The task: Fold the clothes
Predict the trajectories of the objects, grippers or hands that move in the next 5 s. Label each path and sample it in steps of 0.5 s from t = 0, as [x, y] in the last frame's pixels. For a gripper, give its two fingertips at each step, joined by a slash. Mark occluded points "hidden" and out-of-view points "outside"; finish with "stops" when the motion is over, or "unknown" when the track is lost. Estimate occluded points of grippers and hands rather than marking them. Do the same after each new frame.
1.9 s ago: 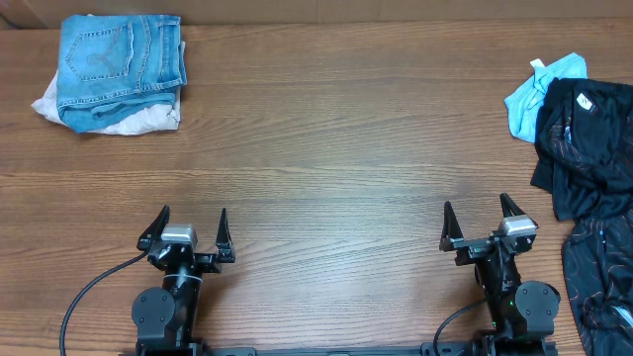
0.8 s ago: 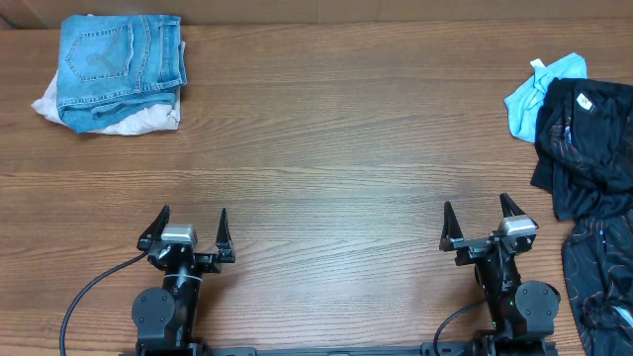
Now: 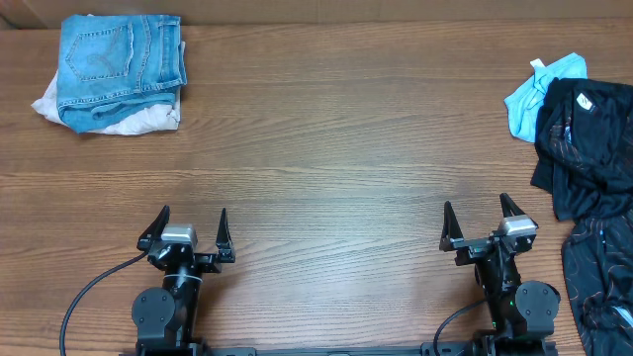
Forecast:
robot's right gripper: [446, 205]/[499, 196] [446, 205]/[499, 196] [446, 205]/[499, 196] [401, 247]/[439, 206] [393, 296]/[419, 238] [418, 216]/[466, 175] [479, 104]/[531, 101] [514, 96]/[564, 101] [529, 112]/[576, 118] [534, 126]/[571, 131] [536, 135]/[564, 139]

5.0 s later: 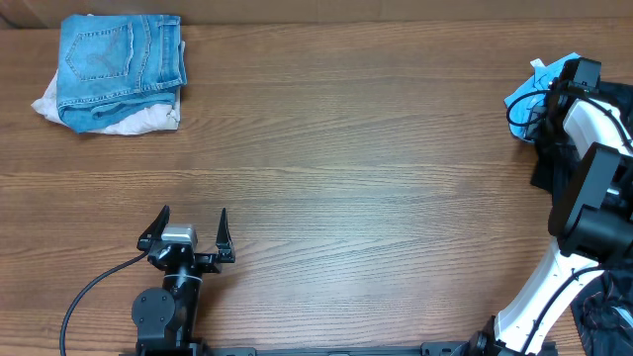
black printed jersey: [596, 213] [596, 213] [596, 213] [595, 213] [587, 193] [556, 190] [519, 192] [503, 194] stops
plain black shirt: [593, 188] [593, 188] [593, 188] [593, 188] [592, 184] [563, 174] [528, 163] [514, 159] stops
light blue shirt: [569, 138] [569, 138] [569, 138] [569, 138] [569, 138] [554, 129] [536, 118] [529, 114] stops
robot's right gripper: [536, 135]/[564, 139] [546, 132]/[558, 135] [553, 131]/[554, 131] [579, 104]/[579, 104] [584, 76]/[584, 76] [461, 52]/[461, 52] [485, 60]/[485, 60] [532, 47]/[541, 50] [526, 58]/[545, 64] [467, 107]/[485, 114] [458, 126]/[476, 135]

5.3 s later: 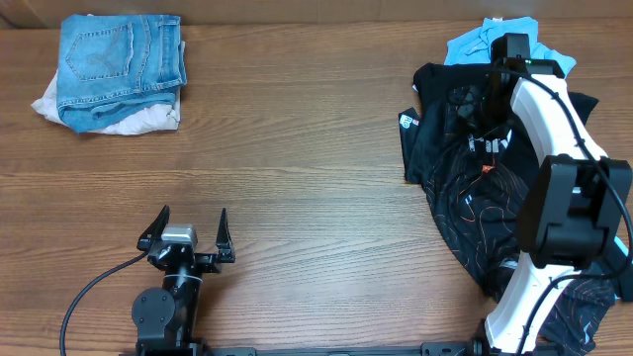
black printed jersey: [500, 198] [491, 185] [481, 171] [455, 172] [419, 182] [397, 189] stops
plain black shirt: [512, 161] [513, 162] [514, 163] [501, 167] [480, 172] [466, 176] stops
light blue shirt: [529, 114] [529, 114] [529, 114] [518, 120] [500, 132] [490, 138] stops
robot's right gripper: [461, 126]/[472, 132] [473, 121]/[473, 121] [466, 90]/[466, 90] [394, 77]/[394, 77] [402, 78]/[408, 79] [391, 105]/[411, 106] [364, 183]/[380, 184] [362, 199]/[380, 199] [367, 192]/[384, 188] [375, 190]/[375, 190] [374, 184]/[374, 184]

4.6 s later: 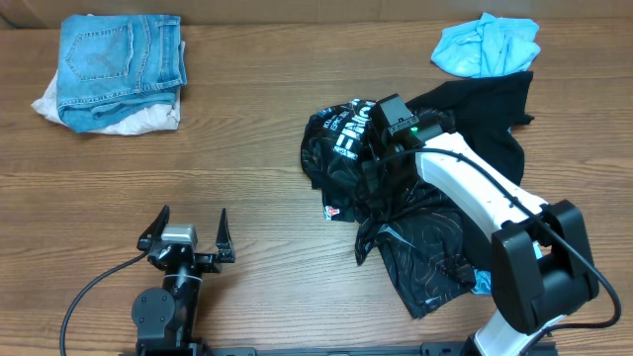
black printed jersey: [396, 195] [396, 193] [383, 192] [359, 195] [333, 202] [335, 201] [335, 200] [335, 200] [335, 200] [330, 205] [325, 210]
robot's right gripper: [375, 190]/[375, 190] [370, 175]/[370, 175] [345, 147]/[345, 147] [247, 167]/[248, 167] [286, 151]/[298, 147] [392, 122]/[417, 128] [425, 129]/[446, 139] [436, 129]/[460, 136] [438, 137]/[439, 137] [427, 126]/[428, 126] [324, 143]/[325, 143]

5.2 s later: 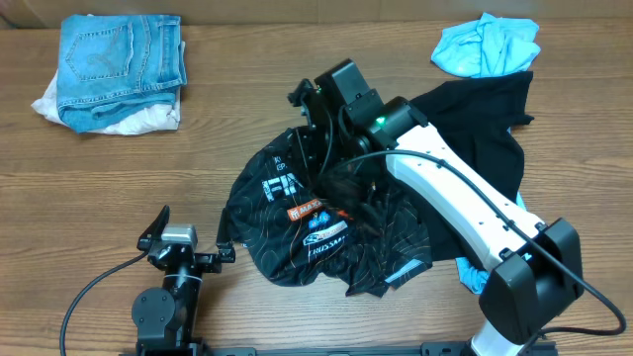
plain black shirt: [461, 176] [461, 176] [461, 176] [462, 176] [496, 182] [552, 193] [558, 196] [561, 199] [563, 200] [566, 200] [593, 213]
light blue shirt: [490, 138] [490, 138] [490, 138] [490, 138] [516, 147] [557, 162] [567, 175] [575, 188] [579, 193] [579, 193] [606, 178]
robot's right gripper: [284, 161]/[285, 160] [378, 124]/[391, 126] [397, 144]/[399, 145] [415, 155]/[416, 155] [469, 145]/[469, 145] [589, 183]/[589, 183] outside [517, 138]/[521, 141] [492, 185]/[495, 187] [526, 204]/[531, 206] [627, 246]/[631, 250]

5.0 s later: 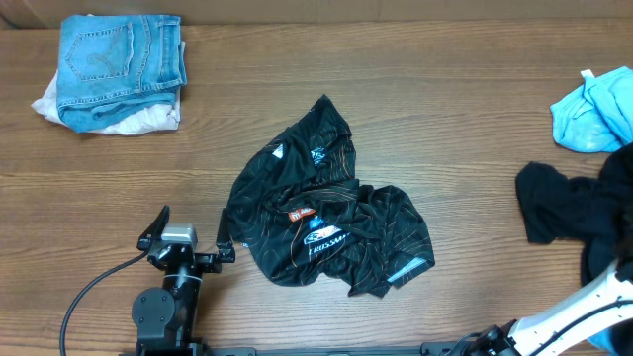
robot's left gripper: [169, 209]/[222, 209] [169, 209]/[222, 209] [169, 209]/[222, 209] [169, 209]/[222, 209] [169, 209]/[222, 209] [169, 209]/[222, 209] [169, 209]/[222, 209] [170, 208]/[223, 209] [214, 205]/[261, 228] [214, 182]/[258, 188] [223, 193]/[262, 192]
robot's right gripper: [627, 246]/[631, 250] [622, 168]/[629, 176] [553, 183]/[560, 188] [541, 197]/[550, 203] [594, 185]/[605, 196] [594, 65]/[623, 98] [484, 46]/[534, 68] [435, 161]/[492, 166] [402, 209]/[451, 222] [397, 220]/[438, 234] [378, 242]/[410, 261]

